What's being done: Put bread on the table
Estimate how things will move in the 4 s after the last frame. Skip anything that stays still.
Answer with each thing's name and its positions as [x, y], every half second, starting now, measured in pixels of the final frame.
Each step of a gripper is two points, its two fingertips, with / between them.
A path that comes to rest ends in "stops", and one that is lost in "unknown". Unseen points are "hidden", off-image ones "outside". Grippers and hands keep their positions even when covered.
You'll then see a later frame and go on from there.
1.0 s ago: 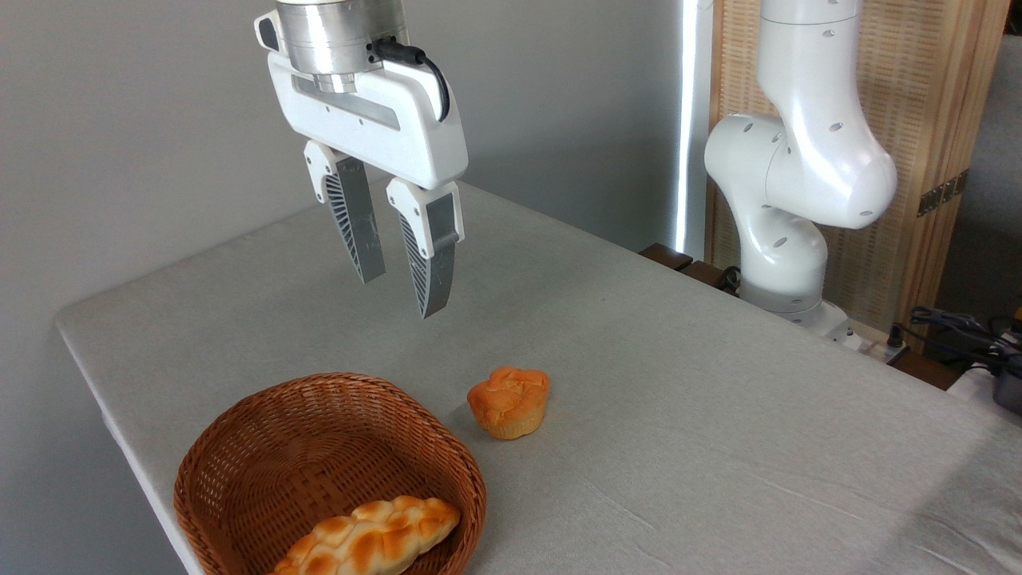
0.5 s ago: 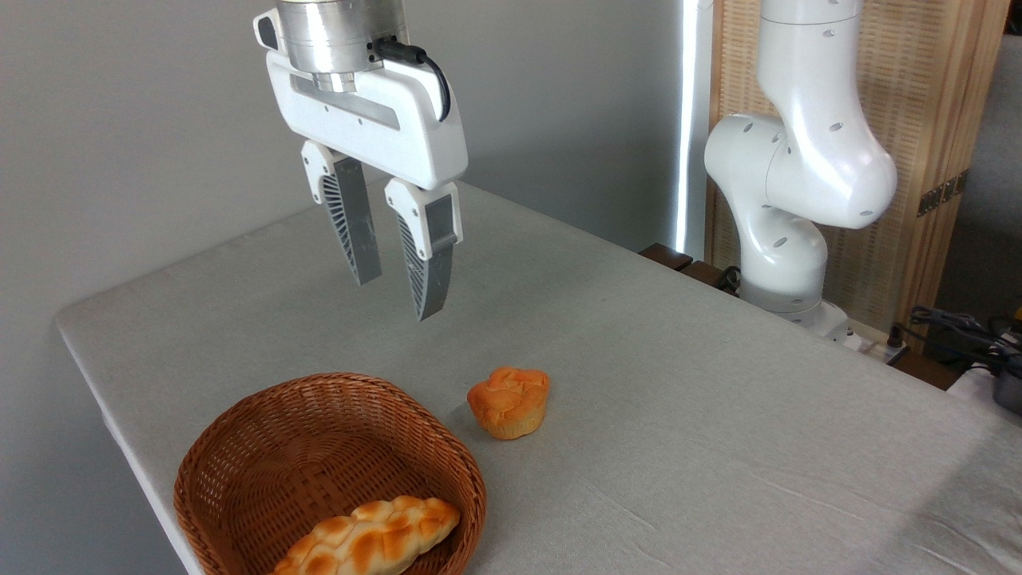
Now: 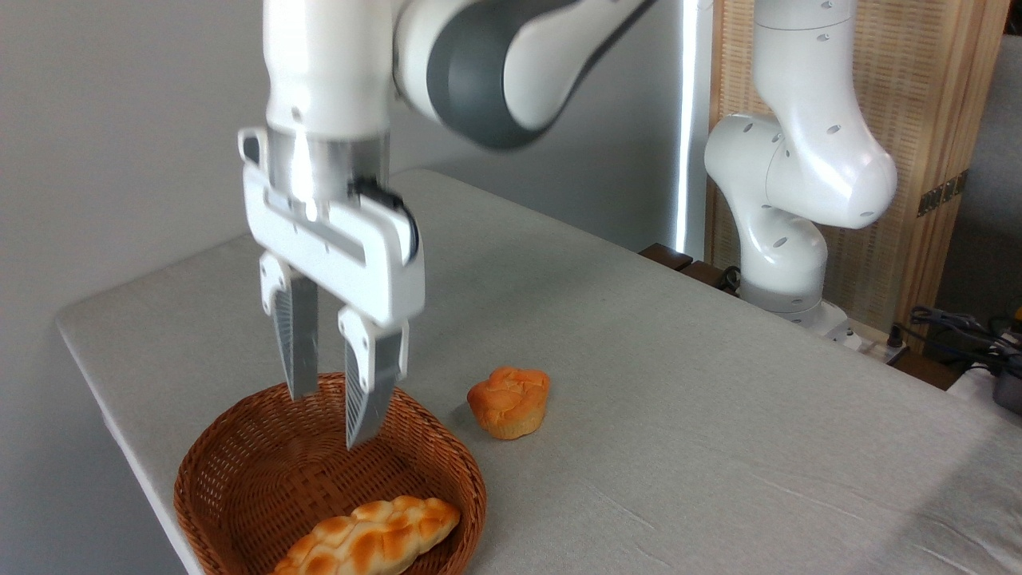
braided bread loaf: [364, 541] [364, 541] [359, 545] [333, 524] [380, 437] [577, 405] [608, 414] [621, 408] [629, 430]
robot gripper: [303, 395]/[361, 444] [351, 481]/[396, 527] [353, 510]/[389, 554] [335, 486]/[365, 525] [384, 403]/[414, 427] [570, 375]/[606, 397] [592, 388]/[634, 416] [566, 380]/[632, 421] [500, 342]/[569, 380]

